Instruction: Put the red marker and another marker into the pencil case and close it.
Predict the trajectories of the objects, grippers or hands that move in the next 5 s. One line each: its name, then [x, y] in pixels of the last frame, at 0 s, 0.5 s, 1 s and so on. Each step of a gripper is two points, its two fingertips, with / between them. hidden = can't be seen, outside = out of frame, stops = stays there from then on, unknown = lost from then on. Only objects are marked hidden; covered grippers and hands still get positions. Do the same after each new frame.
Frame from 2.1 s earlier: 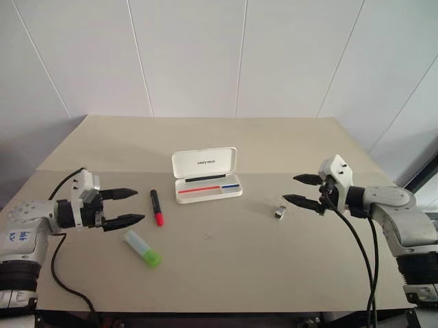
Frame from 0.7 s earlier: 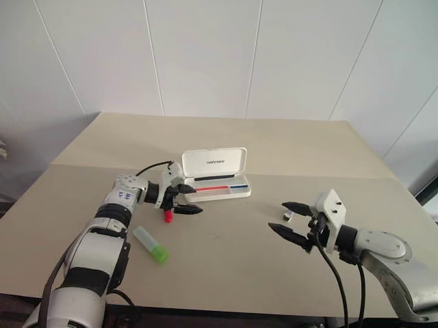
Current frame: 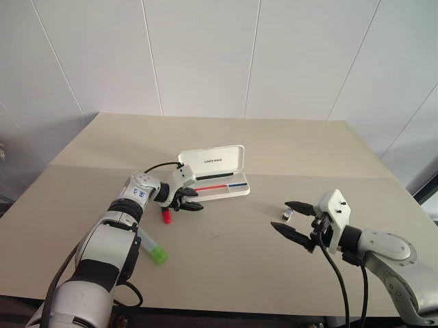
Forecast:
white pencil case: [214, 173] [205, 170] [213, 184] [222, 201] [229, 214] [229, 216] [228, 216] stops
left gripper: [198, 195]/[204, 208] [197, 195]/[199, 200] [196, 209]/[198, 214] [198, 226]/[199, 232] [205, 239]/[206, 246] [207, 238]/[206, 253] [208, 227]/[205, 261] [198, 210]/[205, 240] [175, 191]/[193, 209] [161, 190]/[181, 202] [147, 189]/[168, 195]
right gripper: [284, 203]/[270, 222] [285, 199]/[271, 219] [288, 201]/[275, 221] [293, 206]/[282, 228] [300, 217]/[291, 241] [302, 216]/[293, 240] [301, 213]/[292, 237] [295, 213]/[287, 238] [290, 211]/[283, 236] [287, 207]/[281, 232] [284, 203]/[279, 228]

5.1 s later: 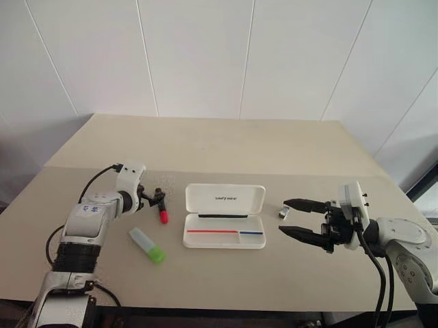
black marker with red cap: [161, 206] [160, 206] [155, 207] [142, 203] [144, 165] [185, 160] [217, 194] [224, 210] [223, 217] [226, 224] [226, 226]
left gripper: [144, 189]/[166, 194] [152, 191]/[169, 197] [154, 192]/[164, 196] [150, 186]/[157, 188] [156, 147]/[163, 152] [209, 146]/[213, 155] [243, 185]/[245, 196] [249, 206]/[250, 214] [248, 213]/[248, 221] [249, 211]/[251, 227] [245, 197]/[248, 225]
right gripper: [283, 202]/[279, 227] [285, 204]/[279, 229] [286, 204]/[280, 229] [287, 202]/[280, 226] [289, 201]/[282, 226] [300, 205]/[292, 230] [308, 211]/[299, 236] [314, 214]/[303, 237] [316, 213]/[305, 237] stops

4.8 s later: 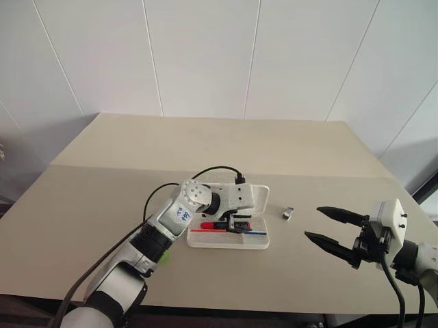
translucent marker with green cap: [149, 246] [149, 246] [151, 245] [149, 245] [149, 245] [148, 245] [146, 245] [149, 234] [171, 225] [197, 221] [211, 221]
left gripper: [248, 206]/[251, 232] [239, 184]/[244, 215] [196, 190]/[193, 224] [173, 199]/[168, 229] [159, 230]/[144, 263] [159, 240]/[145, 270] [157, 240]/[153, 254] [161, 227]/[159, 241] [182, 217]/[180, 233] [207, 213]/[205, 230] [219, 214]/[221, 229]
right gripper: [316, 208]/[305, 232] [313, 212]/[303, 236] [308, 219]/[304, 249] [312, 221]/[310, 251] [313, 222]/[309, 250] [311, 221]/[307, 249] [311, 221]/[307, 248] [313, 218]/[307, 245] [314, 218]/[307, 244] [313, 219]/[307, 244] [313, 223]/[306, 248]

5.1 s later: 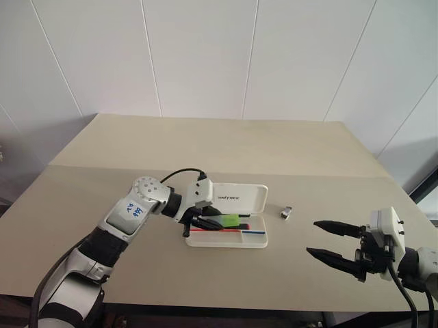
white pencil case: [227, 216] [227, 216] [227, 216] [227, 216] [227, 216] [226, 216] [224, 215] [222, 215] [218, 216] stops
black marker with red cap: [224, 227] [224, 227] [224, 227] [224, 227] [224, 227] [223, 227] [221, 226] [220, 226] [215, 227] stops
translucent marker with green cap: [214, 221] [211, 230] [216, 232] [218, 234] [217, 236] [215, 236] [214, 236] [211, 236] [207, 237] stops
small silver pencil sharpener: [287, 213] [287, 213] [287, 213] [287, 213] [286, 213] [285, 212] [282, 212] [281, 211] [275, 210] [272, 214] [269, 220]
left gripper: [222, 214]/[224, 228] [220, 223]/[221, 237] [224, 225]/[226, 239] [224, 225]/[226, 240] [228, 218]/[229, 248] [231, 208]/[233, 239] [210, 199]/[209, 234] [194, 199]/[190, 234] [172, 196]/[169, 228] stops
right gripper: [313, 223]/[306, 249] [313, 223]/[306, 249] [313, 225]/[305, 250] [313, 225]/[305, 250] [313, 222]/[303, 247] [308, 210]/[294, 229] [294, 200]/[274, 207] [290, 206]/[274, 208] [281, 210]/[270, 211] [277, 213]/[270, 216] [273, 217]/[268, 224]

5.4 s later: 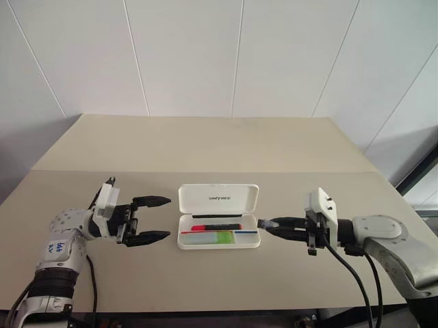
white pencil case: [219, 217] [220, 217] [220, 217] [219, 217] [220, 217] [222, 216] [223, 216] [224, 216] [225, 218] [225, 223] [225, 228]
small silver pencil sharpener: [266, 224] [252, 231] [248, 231] [249, 235] [250, 239] [252, 239] [253, 239] [254, 239] [255, 239] [255, 239] hidden
left gripper: [171, 201]/[171, 233] [174, 206]/[173, 241] [174, 209]/[171, 244] [174, 209]/[172, 245] [175, 203]/[174, 238] [178, 187]/[180, 215] [184, 168]/[186, 181] [191, 173]/[193, 176] [198, 191]/[198, 194] [197, 199]/[197, 203] [198, 213]/[197, 217]
right gripper: [269, 221]/[266, 230] [255, 226]/[252, 235] [251, 225]/[248, 234] [250, 226]/[249, 240] [253, 217]/[252, 239] [271, 203]/[266, 226] [301, 196]/[290, 217] [314, 193]/[301, 213] [317, 195]/[306, 216] [318, 198]/[311, 221] [312, 200]/[309, 225]

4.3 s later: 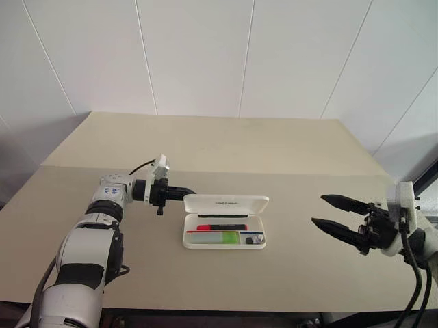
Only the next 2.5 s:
white pencil case: [225, 221] [225, 226] [224, 230] stops
left gripper: [196, 193]/[196, 197] [197, 208]/[197, 211] [198, 222]/[198, 226] [195, 216]/[194, 226] [190, 208]/[189, 225] [182, 200]/[179, 230]
right gripper: [320, 197]/[311, 219] [314, 199]/[310, 223] [309, 202]/[308, 228] [307, 199]/[306, 225] [306, 196]/[305, 222] [305, 193]/[305, 219]

